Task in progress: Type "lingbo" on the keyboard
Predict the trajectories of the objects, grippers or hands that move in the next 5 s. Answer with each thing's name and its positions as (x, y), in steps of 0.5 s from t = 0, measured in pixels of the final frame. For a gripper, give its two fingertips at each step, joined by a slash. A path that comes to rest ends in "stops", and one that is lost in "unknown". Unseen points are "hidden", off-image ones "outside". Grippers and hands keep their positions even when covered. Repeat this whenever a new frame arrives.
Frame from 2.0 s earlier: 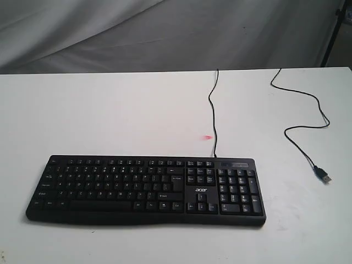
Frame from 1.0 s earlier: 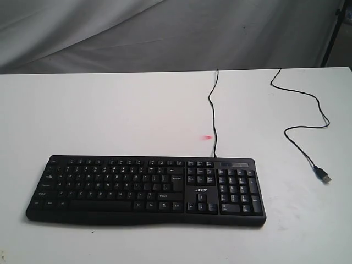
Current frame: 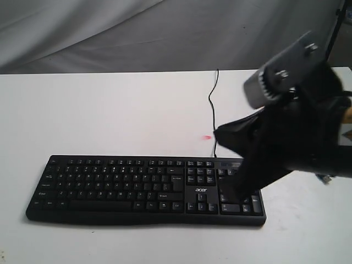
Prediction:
robot's right gripper: (216, 139)/(216, 139) (134, 169)/(134, 169) (123, 183)/(123, 183) (130, 175)/(130, 175) (132, 180)/(132, 180) (134, 185)/(134, 185) (134, 186)/(134, 186) (131, 179)/(131, 179) (118, 165)/(118, 165) (122, 176)/(122, 176) (123, 179)/(123, 179)

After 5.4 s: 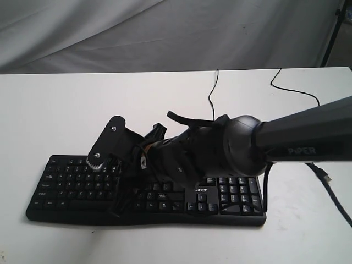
robot's right gripper: (120, 174)/(120, 174) (105, 190)/(105, 190) (105, 193)/(105, 193) (107, 196)/(107, 196) (98, 184)/(98, 184) (94, 184)/(94, 184) (93, 183)/(93, 183) (94, 186)/(94, 186) (92, 179)/(92, 179) (92, 187)/(92, 187) (95, 193)/(95, 193)

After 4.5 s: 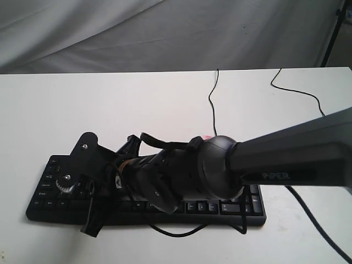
robot's right gripper: (93, 186)/(93, 186) (95, 193)/(95, 193) (96, 195)/(96, 195) (113, 180)/(113, 180) (127, 168)/(127, 168) (132, 173)/(132, 173) (132, 174)/(132, 174) (134, 178)/(134, 178) (129, 159)/(129, 159) (250, 114)/(250, 114) (276, 114)/(276, 114)

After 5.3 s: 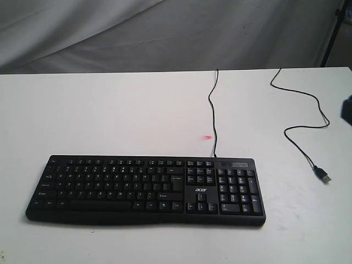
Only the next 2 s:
robot's right gripper: (347, 107)/(347, 107) outside outside outside outside

